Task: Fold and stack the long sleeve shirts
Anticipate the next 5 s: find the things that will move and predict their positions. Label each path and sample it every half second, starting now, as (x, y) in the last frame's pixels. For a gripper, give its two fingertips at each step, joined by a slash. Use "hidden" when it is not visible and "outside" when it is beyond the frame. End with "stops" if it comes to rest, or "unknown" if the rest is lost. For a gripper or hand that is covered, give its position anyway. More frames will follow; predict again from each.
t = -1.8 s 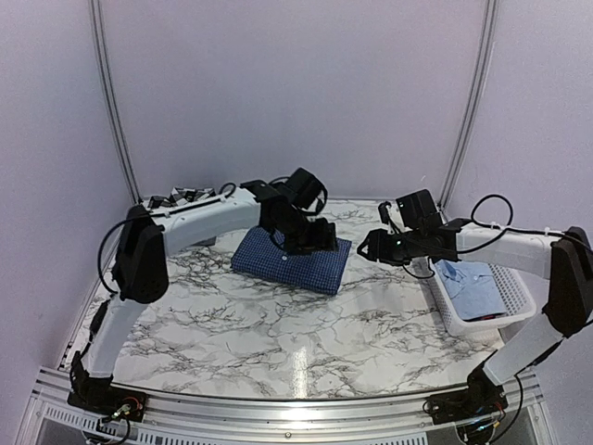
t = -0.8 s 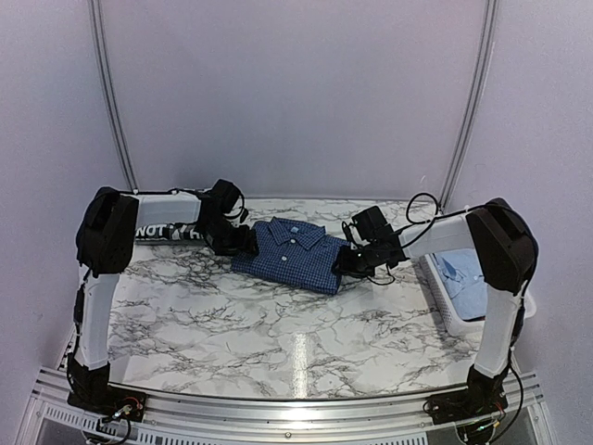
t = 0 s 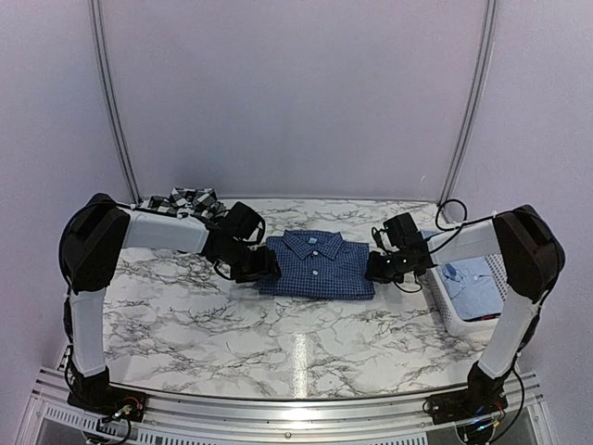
black and white plaid shirt: (178, 217) (178, 217) (178, 217) (178, 217) (178, 217) (179, 217) (182, 215) (180, 231) (182, 257) (185, 270) (185, 275)
gray folded shirt: (181, 225) (181, 225) (181, 225) (181, 225) (181, 225) (181, 225) (183, 223) (182, 240) (186, 268) (189, 281) (189, 284)
robot's left gripper: (258, 278)/(279, 273) (255, 268)/(276, 262) (239, 260)/(260, 253) (175, 249)/(189, 234) (167, 244)/(175, 226) (173, 246)/(180, 229) (181, 238)/(182, 234) (177, 249)/(177, 248) (182, 287)/(182, 286) (183, 303)/(186, 298) (179, 275)/(195, 260)
robot's right gripper: (368, 275)/(368, 275) (376, 273)/(384, 275) (349, 248)/(362, 249) (332, 255)/(346, 255) (339, 260)/(354, 260) (340, 262)/(356, 261) (341, 262)/(357, 261) (342, 261)/(358, 260) (340, 259)/(355, 258) (340, 262)/(355, 261) (347, 264)/(366, 264)

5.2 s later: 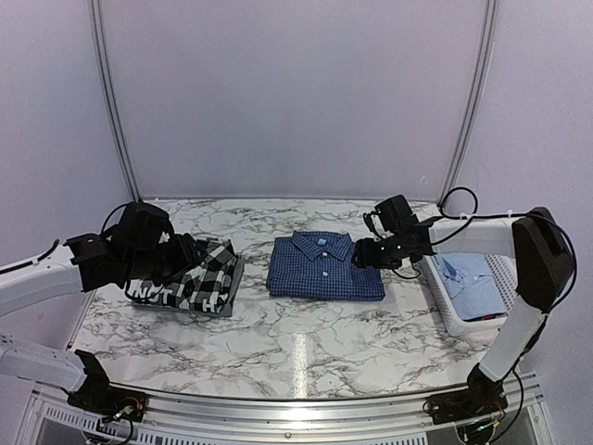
blue checked folded shirt: (325, 267) (325, 267) (325, 267) (325, 267) (324, 265) (317, 253) (289, 245) (230, 250) (181, 264) (181, 271) (185, 275)
robot's left gripper: (187, 266)/(206, 253) (241, 257)/(264, 252) (268, 259)/(289, 256) (269, 267)/(288, 265) (281, 268)/(286, 268) (282, 255)/(283, 255) (267, 229)/(267, 229) (188, 233)/(188, 233) (148, 249)/(148, 249) (135, 266)/(147, 261) (119, 257)/(144, 246)
robot's right gripper: (352, 260)/(372, 261) (362, 256)/(381, 259) (367, 263)/(385, 268) (361, 264)/(377, 268) (361, 267)/(365, 269) (357, 263)/(357, 263) (334, 241)/(334, 241) (258, 236)/(258, 236) (212, 257)/(212, 257) (209, 265)/(221, 268) (242, 262)/(255, 265)

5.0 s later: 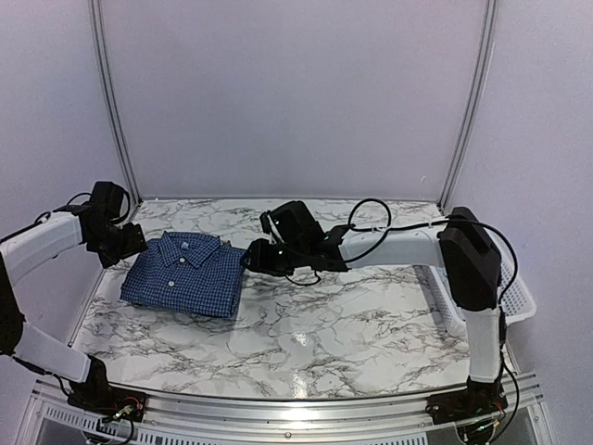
blue checked folded shirt: (185, 275) (185, 275) (185, 275) (187, 275) (167, 282) (142, 291) (125, 297) stops
robot's left gripper: (119, 257)/(144, 246) (171, 236)/(205, 226) (250, 248)/(285, 245) (255, 256)/(288, 253) (236, 264)/(268, 261) (195, 281)/(228, 277) (183, 285)/(216, 281) (208, 259)/(240, 257) (222, 230)/(254, 227) (216, 203)/(249, 199) (214, 205)/(246, 201)
robot's right gripper: (242, 262)/(255, 265) (275, 237)/(296, 240) (325, 230)/(350, 237) (338, 233)/(363, 240) (338, 234)/(363, 240) (338, 235)/(363, 241) (337, 236)/(363, 243) (340, 234)/(368, 240) (364, 207)/(394, 214) (390, 189)/(423, 198) (402, 184)/(435, 195)

